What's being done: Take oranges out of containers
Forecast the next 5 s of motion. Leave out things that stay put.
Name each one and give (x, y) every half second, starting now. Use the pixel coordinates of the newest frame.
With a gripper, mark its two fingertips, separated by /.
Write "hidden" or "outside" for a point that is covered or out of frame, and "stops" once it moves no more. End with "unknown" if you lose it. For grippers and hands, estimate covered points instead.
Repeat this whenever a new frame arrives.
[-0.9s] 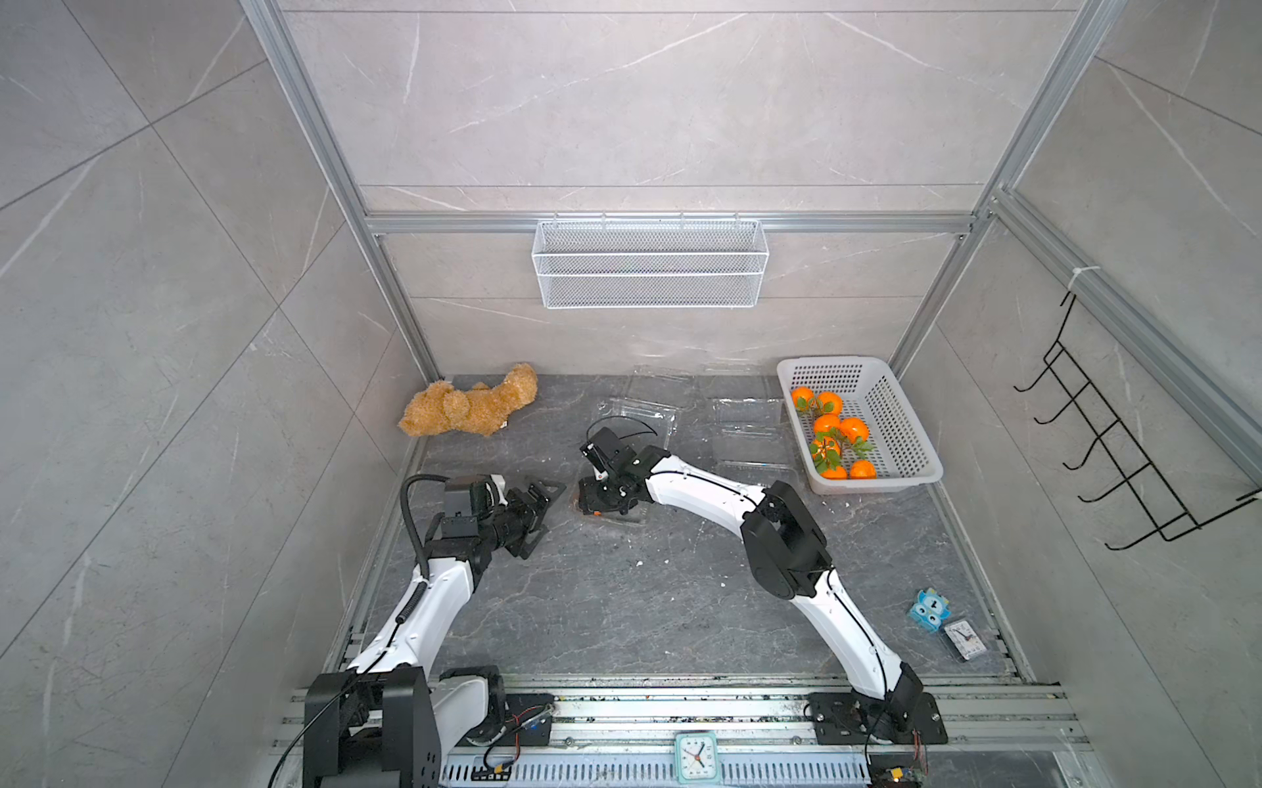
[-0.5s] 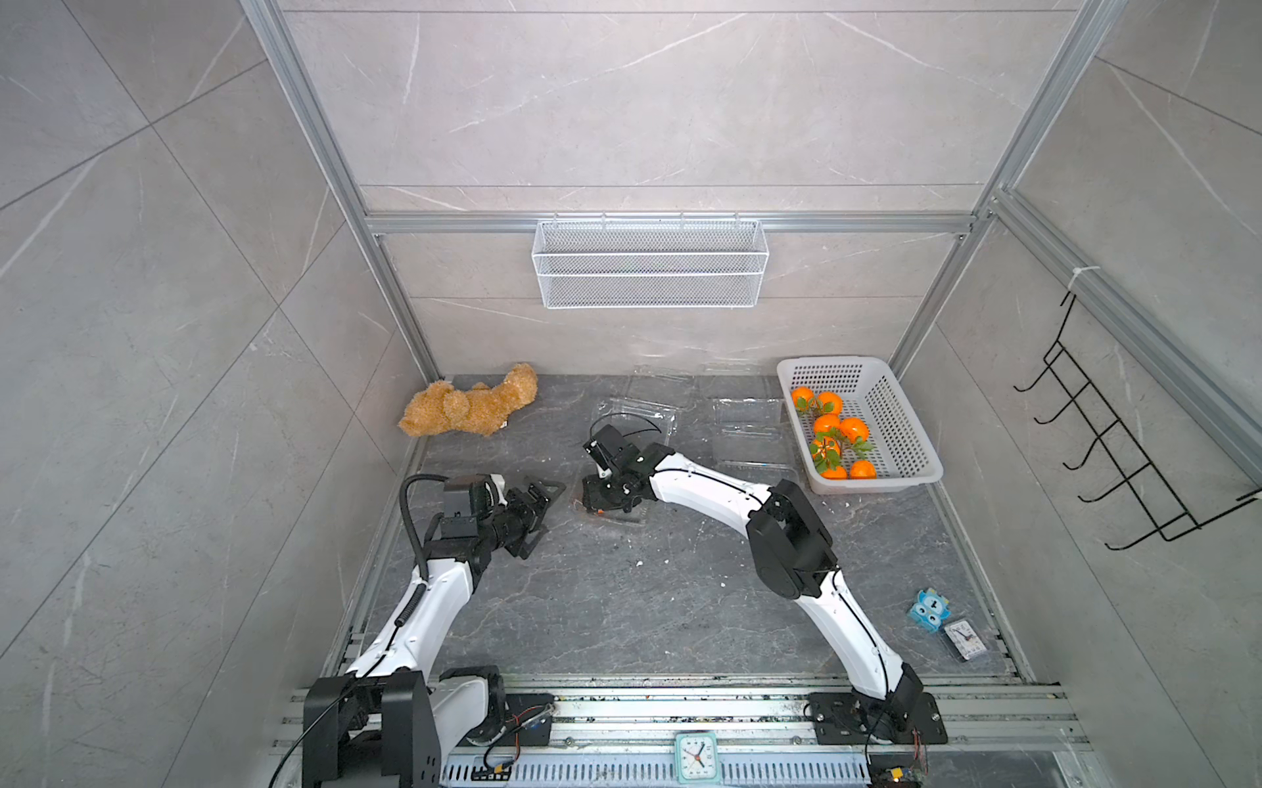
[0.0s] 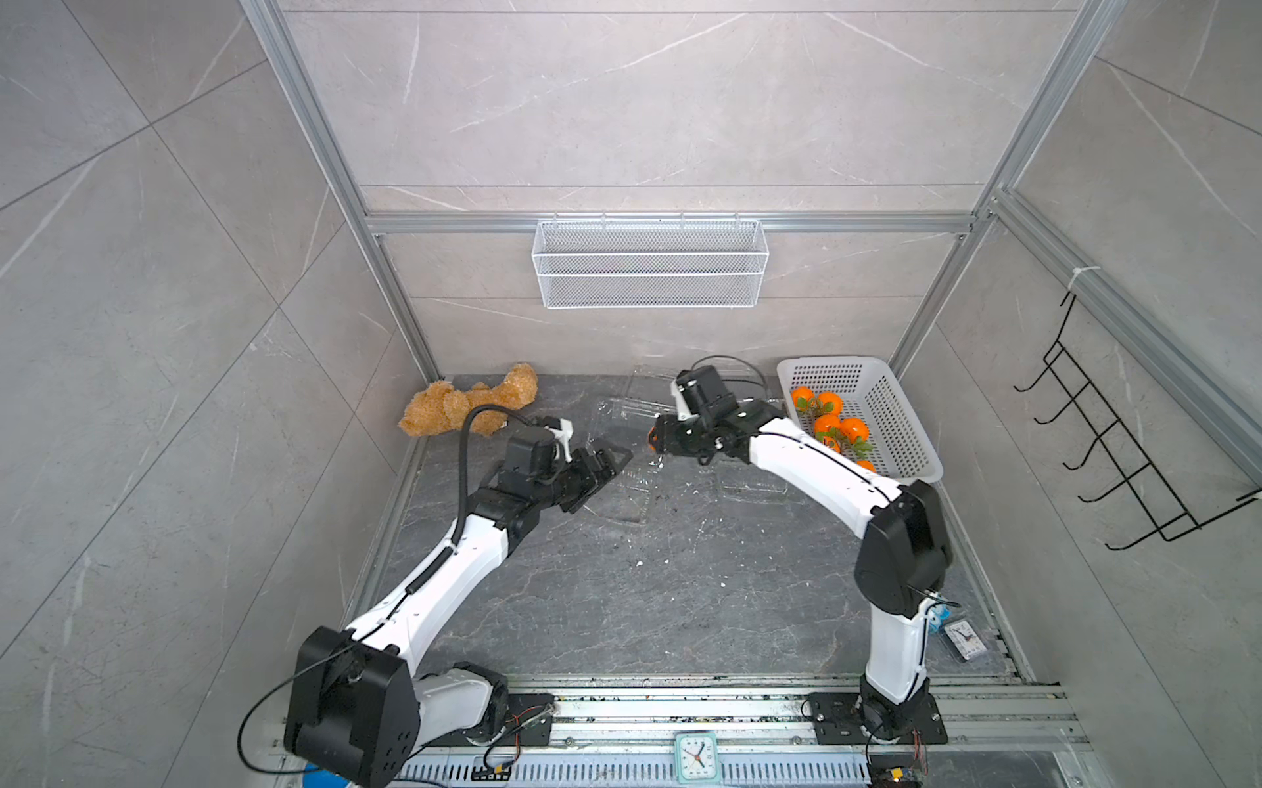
orange: (661, 437) (812, 408) (852, 437) (854, 448) (854, 457) hidden hidden (854, 457) stops
robot's left gripper: (601, 482)/(632, 455) (722, 444)/(763, 431) (751, 452)/(790, 439) (743, 453)/(783, 440) (638, 428)/(682, 418) (460, 487)/(510, 463) (427, 518)/(473, 491) (428, 522)/(474, 497) (441, 515)/(489, 495) (465, 499)/(514, 489) (465, 501)/(514, 492)
robot's right gripper: (652, 439)/(676, 441) (800, 402)/(823, 414) (843, 430)/(861, 447) (843, 419)/(872, 449) (826, 400)/(865, 425) (806, 454)/(850, 473) (811, 461)/(860, 475) (806, 477)/(859, 484) stops

